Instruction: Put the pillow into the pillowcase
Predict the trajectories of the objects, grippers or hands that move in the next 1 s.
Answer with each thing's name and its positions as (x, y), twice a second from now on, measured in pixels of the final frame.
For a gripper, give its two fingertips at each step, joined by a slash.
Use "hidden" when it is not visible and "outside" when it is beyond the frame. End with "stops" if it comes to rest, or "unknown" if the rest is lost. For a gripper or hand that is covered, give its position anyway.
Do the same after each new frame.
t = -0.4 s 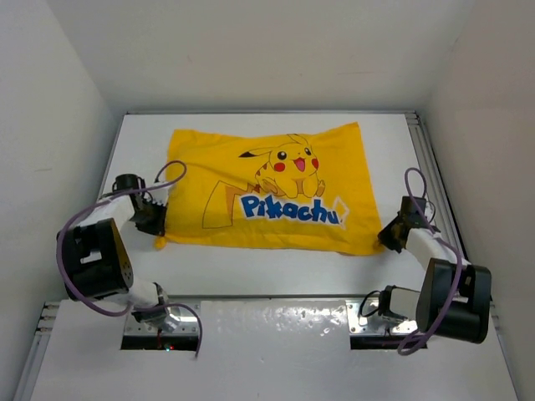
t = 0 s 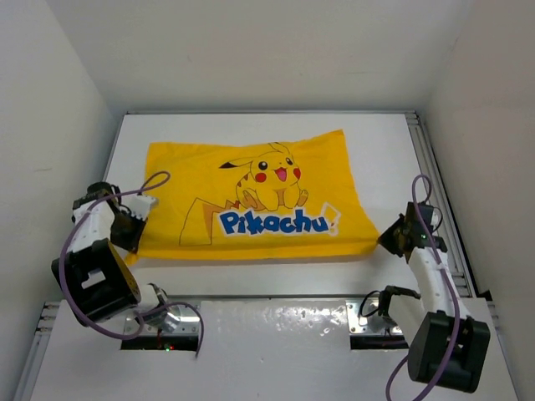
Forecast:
robot's left gripper: (135, 251)/(137, 252) (100, 251)/(123, 260) (76, 207)/(111, 212)
robot's right gripper: (380, 241)/(380, 241) (379, 227)/(401, 248) (399, 197)/(426, 218)

